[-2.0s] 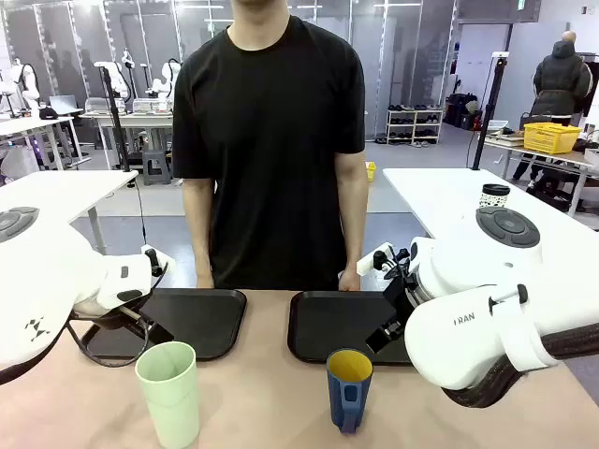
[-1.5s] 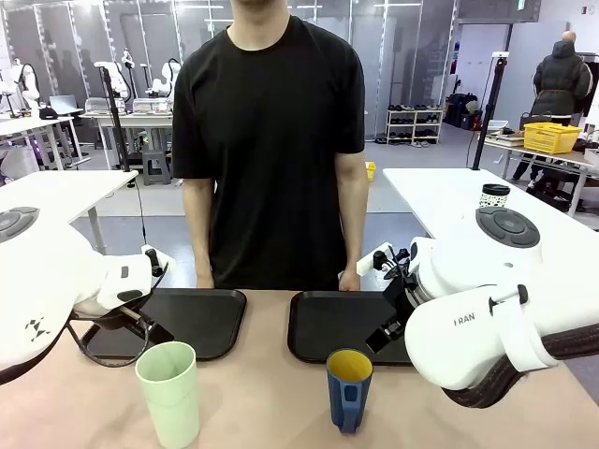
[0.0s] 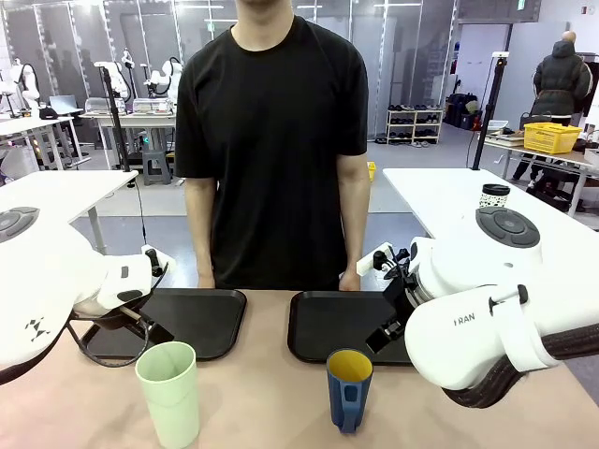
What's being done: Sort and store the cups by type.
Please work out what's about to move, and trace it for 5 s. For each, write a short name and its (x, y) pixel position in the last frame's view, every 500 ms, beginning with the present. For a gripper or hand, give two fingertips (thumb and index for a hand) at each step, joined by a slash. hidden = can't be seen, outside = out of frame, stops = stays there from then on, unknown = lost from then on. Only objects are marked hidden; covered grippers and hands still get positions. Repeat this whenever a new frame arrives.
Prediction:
hand on the left: (213, 297)/(209, 307) (214, 297)/(209, 307) (214, 297)/(210, 307) (214, 297)/(209, 307) (213, 297)/(209, 307) (212, 297)/(208, 307) (210, 289)/(205, 299) (205, 253)/(196, 262) (208, 247)/(182, 273) (210, 250)/(182, 286) (213, 252)/(185, 287)
hand on the right: (341, 295)/(348, 305) (341, 295)/(348, 305) (341, 295)/(348, 305) (340, 295)/(348, 305) (338, 295)/(346, 305) (337, 295)/(344, 305) (336, 295)/(343, 305) (336, 294)/(343, 304) (329, 291)/(337, 297) (328, 287)/(335, 291) (332, 289)/(340, 294)
robot's left gripper: (169, 346)/(140, 325) (161, 302)/(127, 284) (169, 267)/(131, 245) (162, 269)/(124, 246) (119, 284)/(80, 269) (86, 304)/(45, 294) stops
robot's right gripper: (404, 323)/(372, 346) (421, 287)/(385, 309) (434, 239)/(389, 268) (442, 239)/(399, 269) (496, 257)/(452, 279) (524, 283)/(480, 298) stops

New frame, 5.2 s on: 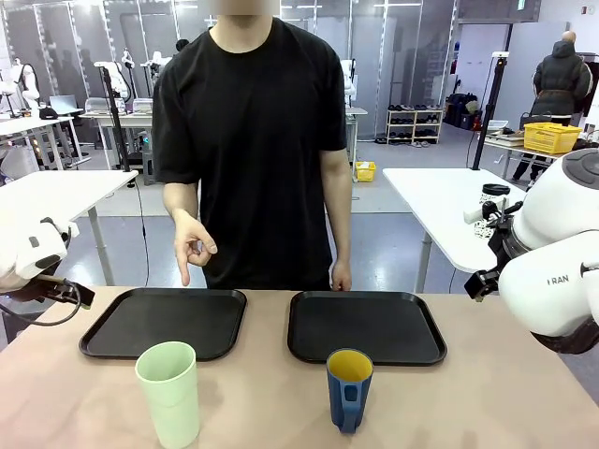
hand on the left: (215, 252)/(185, 285) (217, 252)/(185, 284) (219, 251)/(188, 283) (221, 250)/(190, 282) (224, 249)/(192, 281) (224, 248)/(192, 279) (226, 248)/(194, 278) stops
robot's left gripper: (89, 305)/(48, 296) (77, 320)/(51, 294) (52, 331)/(42, 298) (62, 329)/(55, 294) (45, 336)/(66, 297) (44, 335)/(64, 296) (25, 368)/(59, 329) (34, 374)/(64, 331) (50, 378)/(74, 332) (53, 379)/(77, 333) (59, 366)/(84, 324)

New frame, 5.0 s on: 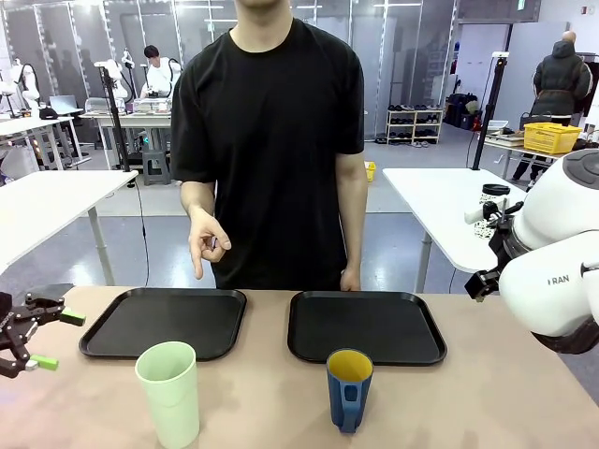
robot's left gripper: (59, 366)/(84, 324) (60, 346)/(87, 306) (73, 347)/(97, 308) (90, 345)/(109, 310) (111, 345)/(128, 316) (117, 339)/(132, 312) (119, 342)/(135, 314) (122, 357)/(145, 327) (127, 359)/(153, 328) (126, 362)/(151, 331) (119, 375)/(148, 341)

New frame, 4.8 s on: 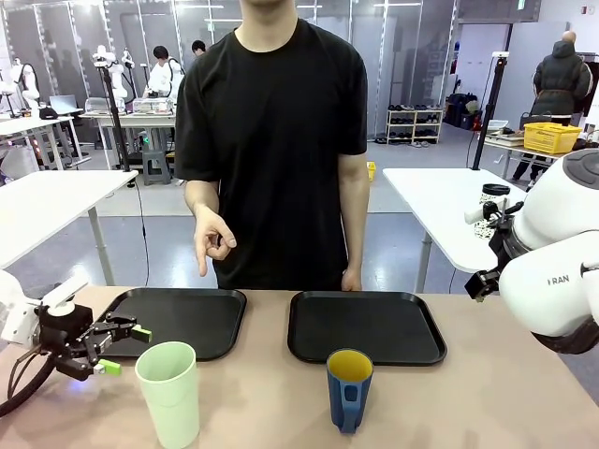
light green cup: (169, 393) (169, 393) (169, 393) (169, 393) (169, 393) (170, 393) (171, 395) (171, 396) (169, 400) (166, 404) (164, 405)
robot's left gripper: (122, 371)/(150, 338) (122, 388)/(153, 351) (139, 394)/(168, 357) (140, 410)/(171, 373) (145, 419)/(179, 381) (156, 416)/(190, 379) (162, 413)/(198, 377) (155, 427)/(195, 391) (156, 436)/(198, 399) (156, 443)/(194, 411) (168, 439)/(188, 421)

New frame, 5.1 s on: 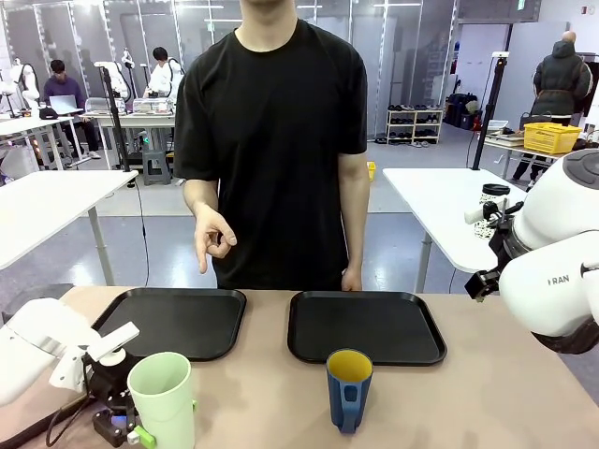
light green cup: (164, 405) (158, 385) (145, 367) (140, 357) (141, 358) (140, 355) (140, 355) (140, 355) (140, 355) (140, 350) (142, 323)
hand on the left: (235, 243)/(202, 273) (216, 288)/(209, 297) (215, 293)/(210, 302) (215, 296)/(210, 305) (215, 296)/(211, 305) (212, 281)/(206, 290) (197, 207)/(185, 215) (186, 163)/(169, 174) (197, 240)/(173, 273) (201, 244)/(179, 277) (211, 243)/(189, 275)
hand on the right: (343, 294)/(350, 303) (341, 296)/(348, 305) (337, 296)/(344, 305) (338, 296)/(345, 305) (340, 296)/(347, 305) (340, 296)/(348, 306) (339, 296)/(347, 305) (336, 295)/(344, 304) (325, 290)/(334, 297) (325, 290)/(333, 295) (329, 293)/(337, 300)
robot's left gripper: (162, 442)/(190, 416) (155, 425)/(188, 390) (145, 405)/(174, 369) (142, 394)/(169, 358) (142, 394)/(170, 360) (142, 391)/(170, 357) (142, 391)/(170, 357) (142, 391)/(170, 357) (142, 391)/(170, 357) (142, 391)/(170, 357) (143, 352)/(165, 323)

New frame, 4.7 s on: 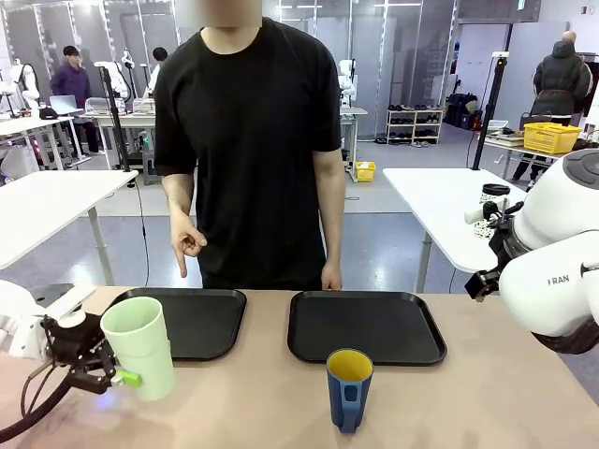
light green cup: (139, 347) (144, 308) (149, 283) (150, 279) (151, 280) (152, 282) (153, 283) (153, 287) (153, 290) stops
hand on the left: (205, 244)/(183, 277) (214, 243)/(193, 274) (220, 243)/(199, 274) (220, 244)/(199, 275) (221, 245)/(200, 275) (222, 245)/(201, 276) (223, 246)/(201, 277) (224, 245)/(202, 276) (225, 245)/(202, 276) (224, 249)/(204, 275) (220, 273)/(210, 280)
hand on the right: (324, 291)/(332, 297) (332, 294)/(340, 302) (337, 295)/(345, 305) stops
robot's left gripper: (142, 384)/(168, 351) (148, 331)/(166, 305) (156, 304)/(169, 284) (156, 303)/(169, 283) (156, 306)/(169, 286) (157, 301)/(169, 282) (159, 306)/(170, 287) (157, 309)/(168, 291) (157, 312)/(169, 295) (153, 314)/(167, 295) (145, 316)/(159, 296)

